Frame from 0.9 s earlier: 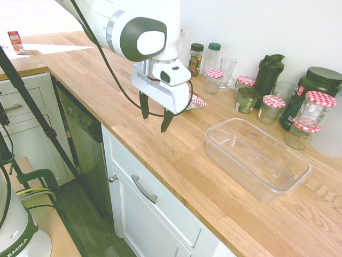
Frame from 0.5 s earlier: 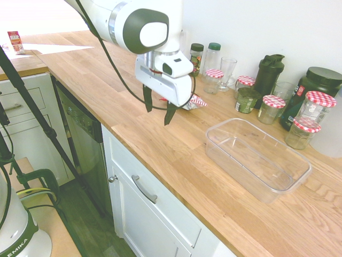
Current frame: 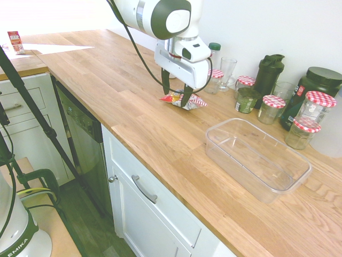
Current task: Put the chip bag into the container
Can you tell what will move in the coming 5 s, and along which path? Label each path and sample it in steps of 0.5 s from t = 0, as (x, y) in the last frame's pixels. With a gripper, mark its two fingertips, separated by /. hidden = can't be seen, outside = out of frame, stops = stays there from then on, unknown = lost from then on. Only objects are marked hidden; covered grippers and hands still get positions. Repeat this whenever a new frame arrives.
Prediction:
red and white chip bag: (184, 100) (184, 100) (184, 100) (185, 101) (193, 103) (196, 103) (207, 93) (225, 96) (240, 126) (241, 144) (246, 151)
gripper: (184, 105)/(169, 93) (193, 101)/(178, 89) (199, 99)/(184, 89) (197, 100)/(186, 92) (198, 99)/(195, 97) (198, 102)/(198, 102) (202, 73)/(202, 73) (226, 81)/(226, 81) (246, 118)/(246, 118) (257, 137)/(257, 137) (260, 152)/(260, 152)

